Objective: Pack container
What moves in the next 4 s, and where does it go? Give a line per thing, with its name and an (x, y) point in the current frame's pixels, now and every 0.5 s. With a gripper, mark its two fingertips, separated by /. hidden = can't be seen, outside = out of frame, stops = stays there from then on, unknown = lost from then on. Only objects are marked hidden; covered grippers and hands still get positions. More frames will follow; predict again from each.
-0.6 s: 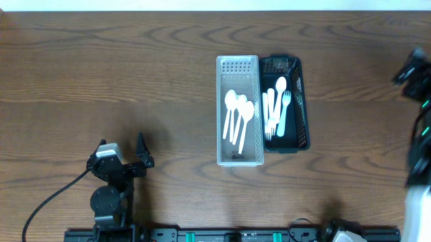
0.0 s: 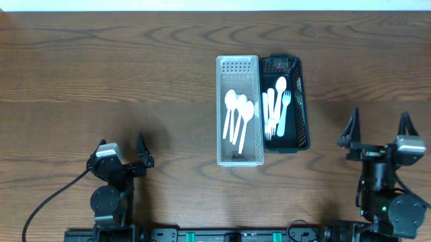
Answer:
robot's right gripper: (356, 108)/(402, 113) (340, 121)/(382, 124) (330, 128)/(369, 131) (326, 132)/(362, 135) stops

